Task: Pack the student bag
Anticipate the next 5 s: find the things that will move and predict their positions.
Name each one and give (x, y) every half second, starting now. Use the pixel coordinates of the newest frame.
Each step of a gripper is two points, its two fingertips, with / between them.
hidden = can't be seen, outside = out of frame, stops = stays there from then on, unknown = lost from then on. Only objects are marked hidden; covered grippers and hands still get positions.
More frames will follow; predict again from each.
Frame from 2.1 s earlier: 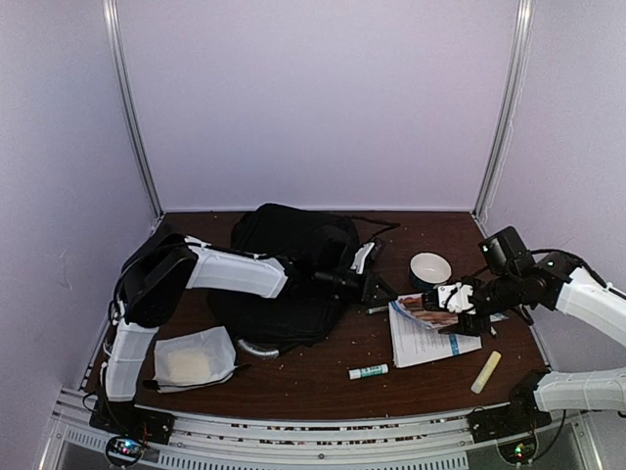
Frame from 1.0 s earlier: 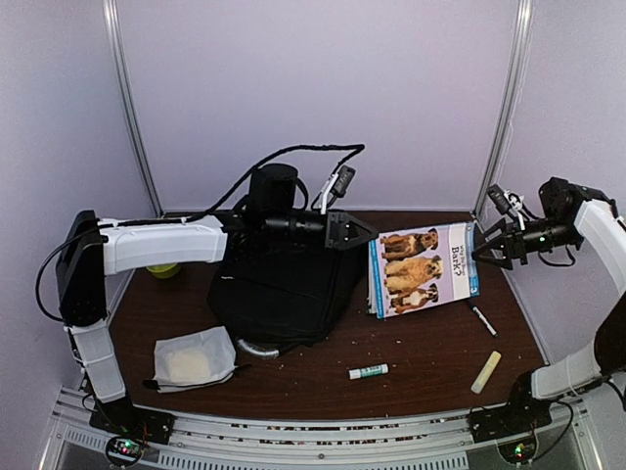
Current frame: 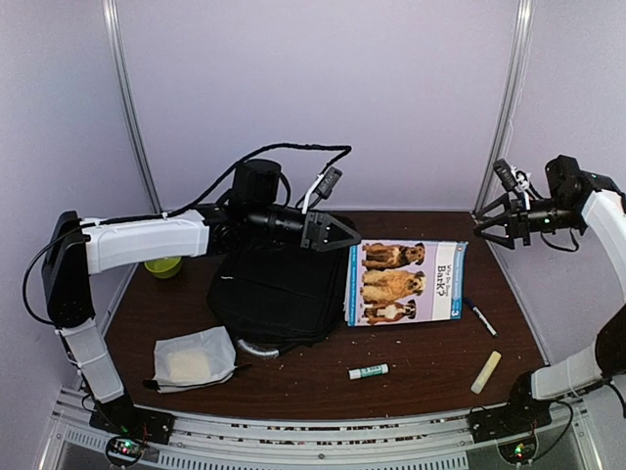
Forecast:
dog picture book: (405, 282) (396, 275) (399, 292) (408, 320) (408, 320) (408, 320) (408, 320) (408, 320) (408, 320) (408, 323) (408, 326)
robot's left gripper: (359, 239)/(359, 239) (344, 228)/(344, 228) (329, 233)/(332, 240) (331, 253)/(334, 273) (358, 283)/(364, 294) (376, 314)/(382, 322) (372, 319)/(378, 326) stops
robot's right gripper: (474, 232)/(475, 217) (445, 254)/(443, 235) (437, 254)/(437, 251) (414, 264)/(414, 264) (454, 275)/(460, 267) (455, 296)/(463, 287) (452, 303)/(459, 294) (447, 304)/(452, 295) (446, 305)/(453, 295) (444, 314)/(448, 305) (449, 322)/(453, 314)

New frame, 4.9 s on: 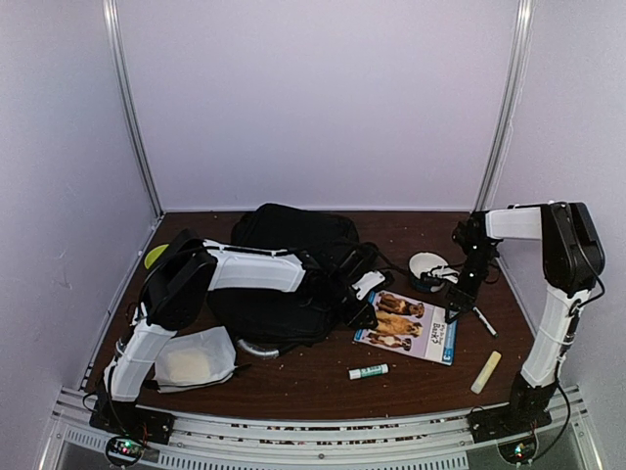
dog picture book: (408, 326) (408, 328) (407, 329) (407, 332) (405, 337) (404, 339) (404, 339) (404, 339) (403, 343) (402, 345) (399, 349)
green and white glue stick: (369, 371) (369, 371) (369, 371) (369, 371) (369, 371) (369, 371) (369, 371) (369, 371) (367, 372) (364, 373) (356, 376)
robot's left gripper: (371, 322)/(375, 326) (371, 321)/(375, 326) (370, 322)/(374, 327) (370, 322)/(374, 327) (369, 321)/(374, 326) (369, 321)/(374, 326) (351, 316)/(358, 325) (362, 329)/(365, 333) stops
robot's right gripper: (448, 323)/(453, 313) (447, 323)/(449, 319) (449, 323)/(455, 315) (450, 329)/(455, 321) (446, 333)/(448, 330) (439, 334)/(442, 332) (445, 328)/(450, 321) (440, 337)/(445, 329) (436, 339)/(439, 335) (430, 340)/(436, 336) (427, 346)/(430, 344)

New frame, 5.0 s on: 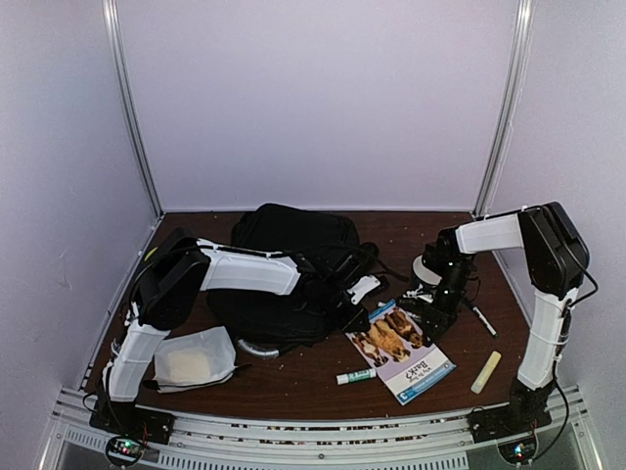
dog picture book: (399, 350) (397, 330) (401, 305) (393, 300) (389, 300) (319, 241) (263, 233) (214, 247) (189, 255) (195, 260) (208, 268)
black backpack: (286, 277) (286, 277) (286, 277) (286, 277) (286, 277) (286, 277) (286, 277) (286, 277) (286, 276) (291, 268) (301, 253)
robot's left gripper: (366, 328)/(368, 331) (349, 319)/(358, 330) (338, 255)/(349, 270) (359, 273)/(369, 289) (371, 290)/(371, 290) (309, 238)/(309, 238) (207, 226)/(207, 226) (177, 252)/(177, 252) (176, 252)/(177, 252) (169, 246)/(169, 246) (174, 260)/(175, 260)
robot's right gripper: (427, 346)/(430, 344) (427, 321)/(427, 321) (434, 291)/(434, 290) (427, 288)/(427, 286) (423, 285)/(423, 283) (424, 273)/(418, 249) (335, 303)/(334, 281) (294, 340)/(293, 317) (295, 336)/(295, 326) (301, 291)/(301, 291) (315, 240)/(315, 240)

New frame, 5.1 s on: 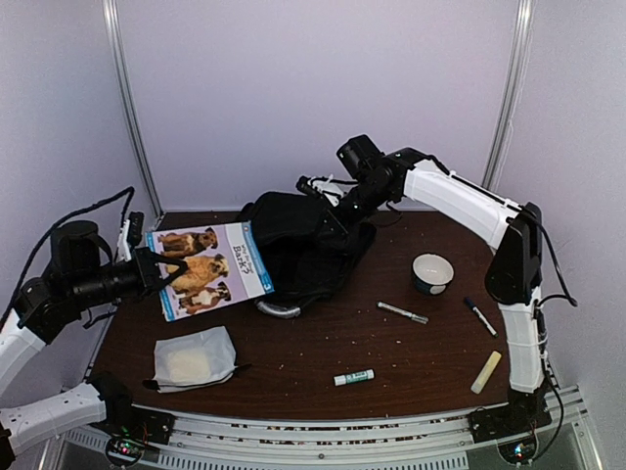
dog picture book: (209, 269) (234, 281) (251, 282) (273, 278) (275, 264) (284, 257) (301, 257) (298, 266) (292, 274) (308, 265) (322, 265)
black backpack: (302, 251) (303, 252) (303, 255) (307, 256) (309, 254) (312, 256) (316, 262) (318, 265) (316, 263) (327, 258) (339, 258)
robot's left gripper: (186, 267)/(186, 266) (241, 289)/(241, 289) (236, 282)/(236, 282) (259, 280)/(260, 280) (265, 258)/(265, 258) (278, 257)/(278, 257) (289, 256)/(289, 254) (286, 270)/(289, 255) (270, 289)/(275, 276) (298, 260)/(299, 259) (315, 259)/(315, 258)
robot's right gripper: (316, 237)/(316, 236) (315, 229)/(316, 229) (318, 240)/(318, 240) (315, 247)/(315, 247) (314, 248)/(315, 248) (307, 250)/(308, 249) (305, 251)/(305, 250) (308, 260)/(308, 259) (322, 262)/(322, 262) (323, 255)/(324, 255) (324, 255)/(325, 254)

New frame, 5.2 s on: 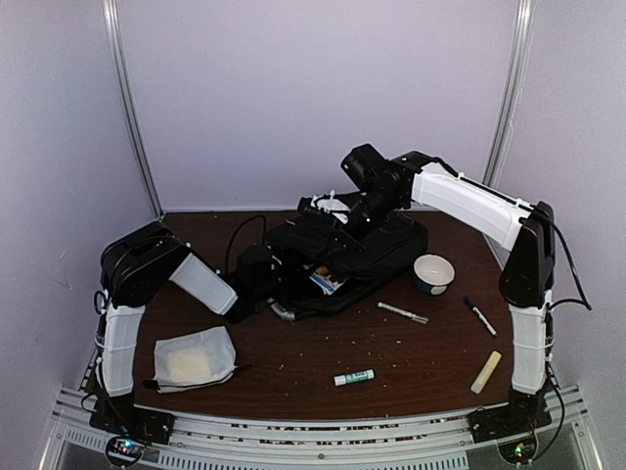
black backpack: (342, 258) (343, 258) (343, 259) (340, 262) (333, 273) stops
white zippered pouch: (195, 359) (195, 359) (195, 359) (195, 359) (195, 359) (195, 359) (195, 359) (195, 359) (195, 358) (205, 356) (229, 352)
robot's left gripper: (318, 265)/(318, 265) (316, 277)/(322, 263) (296, 281)/(311, 266) (255, 280)/(271, 269) (229, 274)/(250, 278) (203, 295)/(227, 296) (156, 323)/(181, 315) (152, 310)/(180, 304) (154, 311)/(180, 306) (177, 292)/(201, 298) (194, 285)/(213, 314)
robot's right gripper: (324, 256)/(325, 255) (325, 257)/(325, 257) (325, 260)/(325, 260) (320, 270)/(320, 270) (327, 314)/(326, 313) (330, 306)/(330, 305) (293, 321)/(292, 306) (244, 377)/(243, 353) (245, 379)/(245, 376) (249, 352)/(249, 352) (269, 357)/(269, 356)

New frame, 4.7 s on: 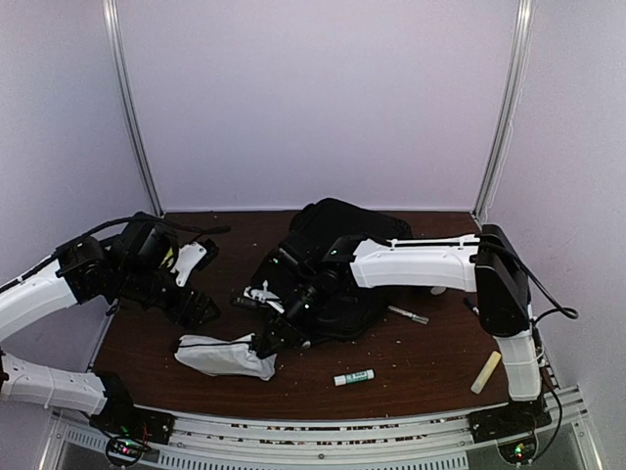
white zippered pouch: (226, 355) (232, 350) (233, 351) (233, 351) (234, 348) (210, 312) (201, 301) (204, 300) (234, 308) (265, 306) (293, 287)
robot's left gripper: (195, 294)/(218, 312) (203, 290)/(214, 325) (226, 319)/(229, 353) (235, 335)/(237, 355) (240, 345)/(240, 346) (216, 305)/(217, 306) (198, 286)/(199, 286) (202, 291)/(203, 291) (236, 303)/(236, 303) (265, 297)/(266, 297) (298, 269)/(298, 268)
robot's right gripper: (260, 356)/(260, 356) (276, 346)/(276, 346) (276, 345)/(276, 344) (276, 345)/(276, 344) (286, 334)/(288, 328) (322, 305)/(326, 285) (307, 328)/(310, 305) (312, 313)/(313, 311) (313, 257)/(314, 256) (313, 244)/(313, 243) (312, 246)/(312, 245)

